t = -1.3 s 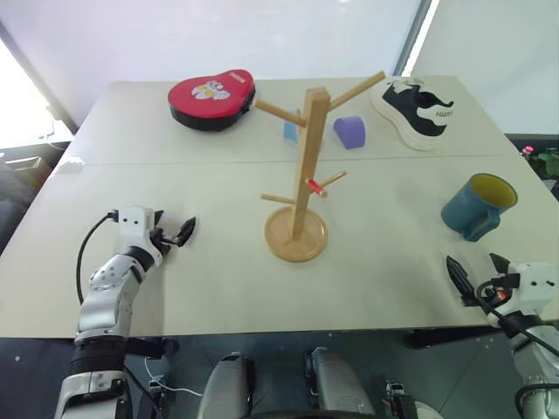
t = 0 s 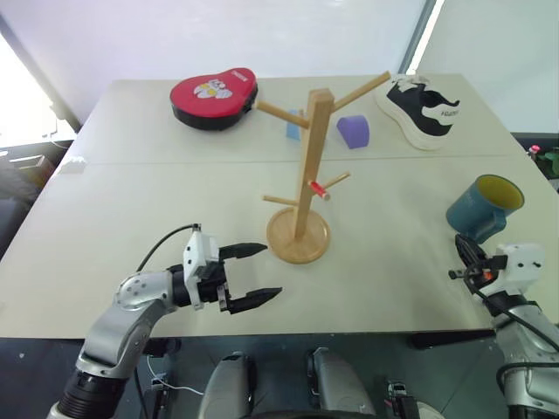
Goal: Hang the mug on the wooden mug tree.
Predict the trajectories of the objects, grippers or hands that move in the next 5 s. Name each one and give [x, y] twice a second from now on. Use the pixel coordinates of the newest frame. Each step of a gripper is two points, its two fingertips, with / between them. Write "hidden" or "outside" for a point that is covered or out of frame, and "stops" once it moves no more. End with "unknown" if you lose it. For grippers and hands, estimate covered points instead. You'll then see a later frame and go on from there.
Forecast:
teal mug with yellow interior: [484, 207] [488, 207] [489, 207] [489, 207] [488, 205] [442, 219] [376, 238] [319, 244] [303, 229] [314, 234] [321, 227]
left gripper: [267, 247]/[282, 289] [281, 247]/[296, 290] [284, 247]/[298, 291] [285, 245]/[300, 291] [288, 241]/[305, 287] [281, 238]/[297, 282] [263, 231]/[279, 273] [241, 223]/[258, 261] [236, 219]/[253, 255] [237, 215]/[253, 253] [237, 212]/[254, 249]
right gripper: [457, 235]/[468, 235] [492, 237]/[500, 237] [496, 235]/[503, 235] [492, 232]/[499, 231] [490, 230]/[498, 228] [454, 226]/[461, 220] [395, 226]/[400, 216] [340, 225]/[343, 212] [328, 216]/[331, 200] [339, 220]/[343, 205] [345, 214]/[349, 199]

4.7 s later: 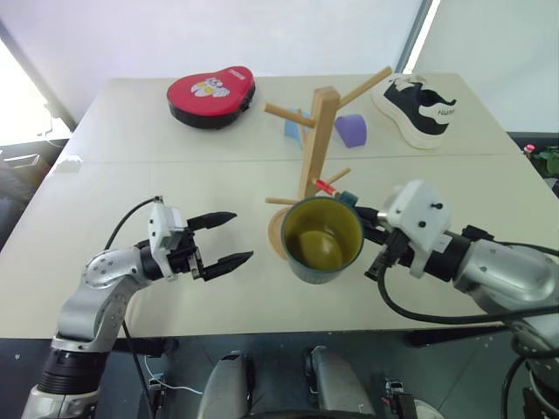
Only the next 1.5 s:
teal mug with yellow interior: [322, 238] [320, 219] [305, 220] [328, 218]
left gripper: [237, 215]/[253, 252] [238, 209]/[255, 247] [238, 201]/[255, 240] [233, 202]/[252, 237]
right gripper: [347, 223]/[350, 208] [344, 208]/[348, 193] [328, 196]/[336, 182] [353, 211]/[379, 174]

